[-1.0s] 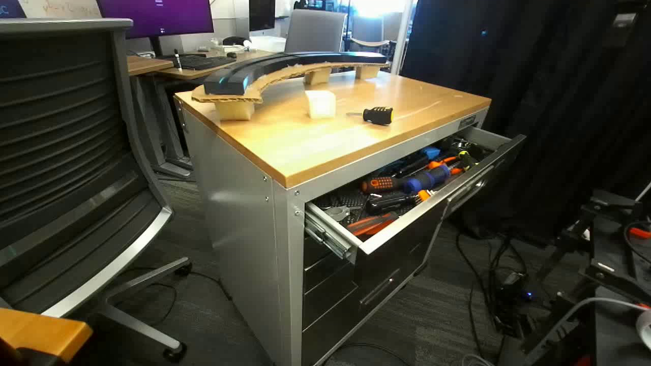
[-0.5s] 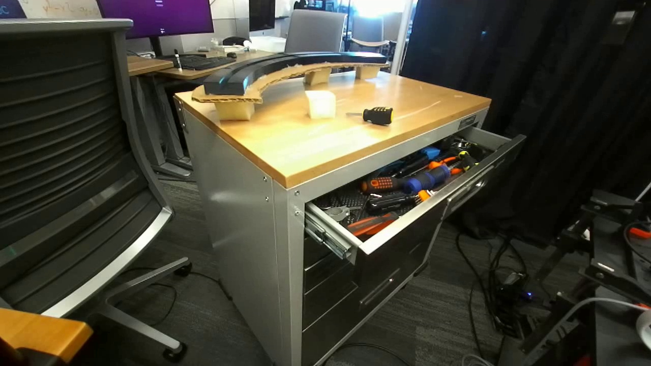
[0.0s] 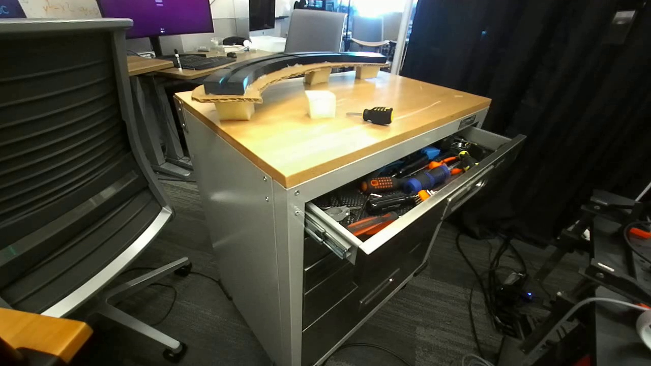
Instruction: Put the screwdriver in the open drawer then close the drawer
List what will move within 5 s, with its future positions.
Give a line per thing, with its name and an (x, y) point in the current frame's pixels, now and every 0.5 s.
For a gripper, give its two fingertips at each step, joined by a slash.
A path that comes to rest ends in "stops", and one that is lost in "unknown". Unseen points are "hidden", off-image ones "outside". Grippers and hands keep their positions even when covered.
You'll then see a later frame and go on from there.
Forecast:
black and yellow stubby screwdriver: (375, 116) (375, 116) (375, 116) (375, 116) (375, 116) (375, 116) (375, 116) (375, 116) (398, 121) (421, 138) (423, 158)
gripper: (610, 43)/(609, 46) (610, 43)/(609, 46) (610, 43)/(609, 46) (610, 43)/(609, 46) (605, 43)/(601, 46) (501, 64)/(479, 63) (418, 105)/(390, 108) (383, 116)/(362, 124) (386, 122)/(376, 126) (420, 137)/(413, 143) (419, 168)/(413, 177)

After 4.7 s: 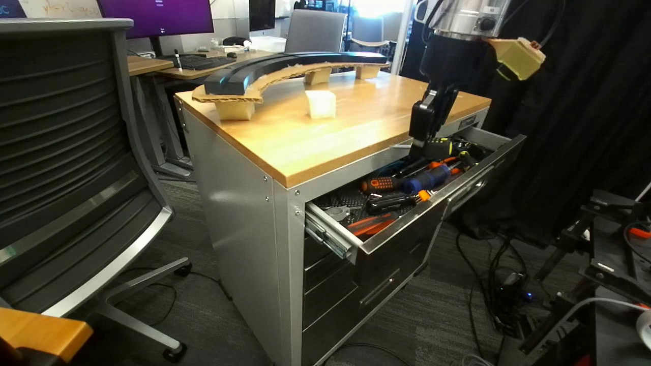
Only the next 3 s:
black and yellow stubby screwdriver: (430, 148) (417, 166) (414, 170) (414, 170) hidden hidden hidden
black metal tool drawer: (415, 193) (415, 193) (415, 193) (414, 193) (400, 183) (388, 175) (388, 175)
gripper: (421, 152)/(415, 158) (412, 166)/(403, 178) (448, 155)/(429, 178) (488, 191)/(472, 205) (436, 187)/(434, 188) (414, 161)/(413, 161) (431, 141)/(414, 143)

